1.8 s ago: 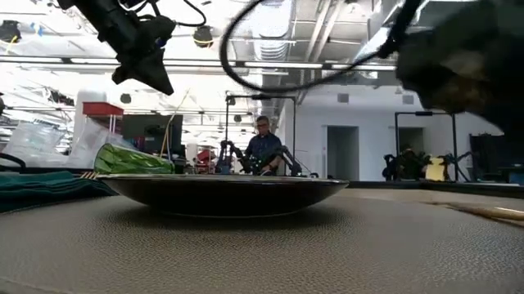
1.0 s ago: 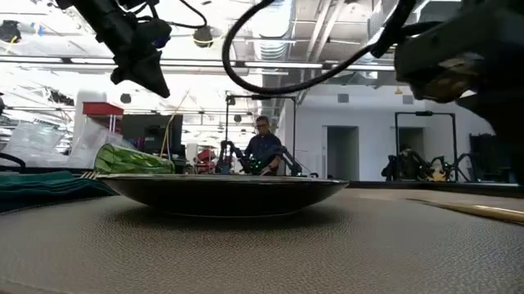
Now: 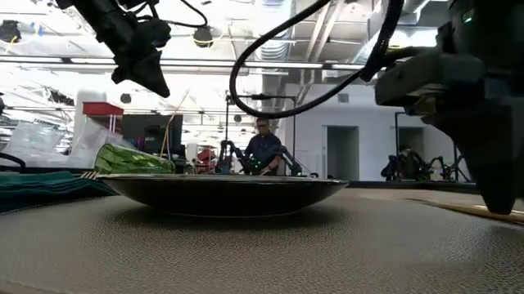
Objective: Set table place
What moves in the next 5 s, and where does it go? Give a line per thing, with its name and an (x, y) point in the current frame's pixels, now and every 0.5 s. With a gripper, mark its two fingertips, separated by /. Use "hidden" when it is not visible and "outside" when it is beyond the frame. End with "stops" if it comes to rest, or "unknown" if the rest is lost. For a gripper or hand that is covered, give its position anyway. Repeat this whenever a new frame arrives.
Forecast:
gold knife: (479, 212) (476, 212) (473, 212) (460, 207) (441, 201) (432, 198) (419, 206) (390, 209) stops
right gripper: (498, 215)/(509, 212) (505, 219)/(515, 216) (512, 224)/(520, 220) (514, 214)/(522, 210) (494, 200)/(504, 198) (465, 196)/(479, 193) (428, 206)/(442, 204) (354, 206)/(361, 205) (358, 181)/(367, 181) (379, 187)/(398, 188) (400, 194)/(430, 194)

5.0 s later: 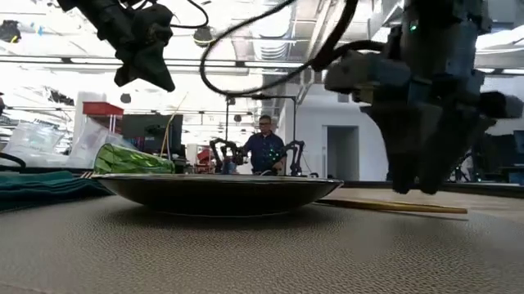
gold knife: (388, 207) (388, 207) (388, 207) (385, 207) (377, 208) (369, 208) stops
right gripper: (400, 194)/(430, 194) (425, 205)/(450, 206) (440, 208)/(455, 208) (412, 202)/(424, 205) (415, 209)/(428, 212) (403, 191)/(416, 194) outside outside outside outside outside

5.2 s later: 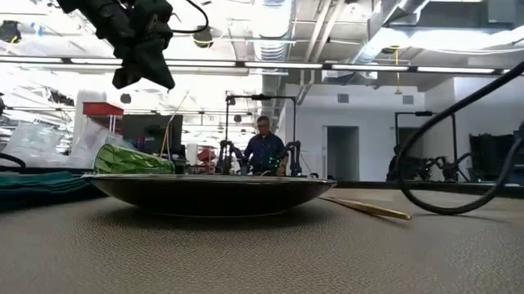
gold spoon with green handle: hidden hidden (508, 199) (491, 199) (474, 199) (464, 199) (466, 199) (457, 180) (424, 156) (393, 152) (399, 164)
right gripper: outside outside (519, 198)/(522, 196) (476, 197)/(492, 191) (432, 195)/(462, 186) (436, 201)/(468, 196) (462, 205)/(479, 204) (444, 189)/(452, 189) (402, 167)/(409, 167) (380, 157)/(388, 159) (375, 157)/(383, 159)

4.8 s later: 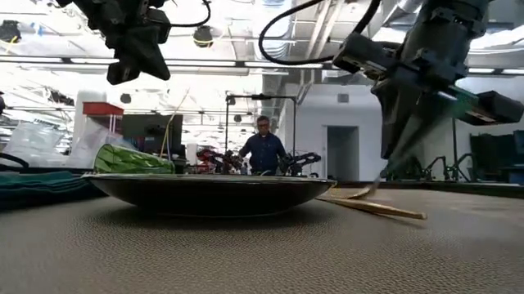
gold spoon with green handle: (397, 157) (402, 175) (408, 194) (412, 209) (412, 209) (412, 209) (412, 209) (412, 209) (412, 209) (417, 212) (422, 212)
left gripper: (165, 81)/(169, 78) (161, 83)/(166, 80) (158, 86)/(163, 82) (155, 88)/(161, 84) (155, 89)/(161, 85) (155, 90)/(161, 86) (153, 91)/(159, 88) stops
right gripper: (385, 159)/(394, 161) (360, 154)/(367, 155) (335, 148)/(341, 149) (312, 147)/(317, 147) (302, 162)/(307, 162) (293, 175)/(299, 175) (292, 180)/(299, 180) (293, 183)/(300, 184) (294, 186)/(301, 186) (295, 194)/(302, 195) (310, 197)/(317, 198)

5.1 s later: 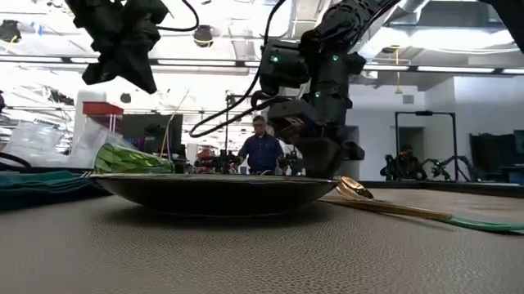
gold spoon with green handle: (423, 212) (421, 211) (421, 211) (421, 211) (421, 211) (421, 211) (421, 211) (422, 203) (416, 197) (409, 193) (403, 194)
right gripper: (314, 198)/(320, 198) (314, 180)/(319, 180) (341, 161)/(347, 161) (343, 164)/(349, 165) (345, 171)/(350, 171) (337, 179)/(343, 179) (346, 189)/(353, 189) (355, 189)/(361, 189) (359, 189)/(364, 189) stops

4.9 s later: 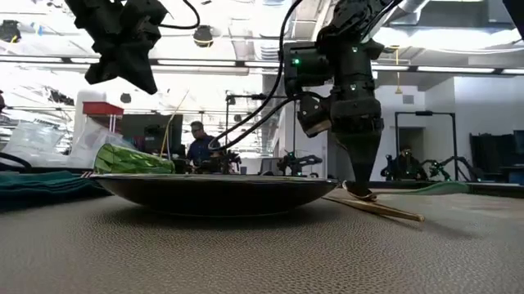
gold spoon with green handle: (404, 191) (395, 204) stops
green drinking glass: (133, 163) (133, 163) (133, 163) (133, 163) (133, 163) (133, 163) (133, 163) (133, 163) (139, 148) (171, 124) (218, 117)
left gripper: (151, 95)/(157, 91) (151, 95)/(157, 91) (135, 127)/(141, 124) (121, 126)/(126, 125) (107, 126)/(112, 126) (102, 134)/(111, 129) (107, 145)/(119, 135) (119, 153)/(129, 145) (137, 133)/(142, 129) (167, 93)/(171, 91) (212, 81)/(217, 80)
right gripper: (359, 190)/(365, 190) (359, 175)/(363, 175) (350, 107)/(356, 110) (354, 104)/(360, 106) (358, 100)/(364, 102) (360, 100)/(366, 102) (360, 101)/(366, 103) (361, 102)/(367, 104) (367, 99)/(373, 101) (396, 83)/(400, 84) (423, 65)/(428, 66)

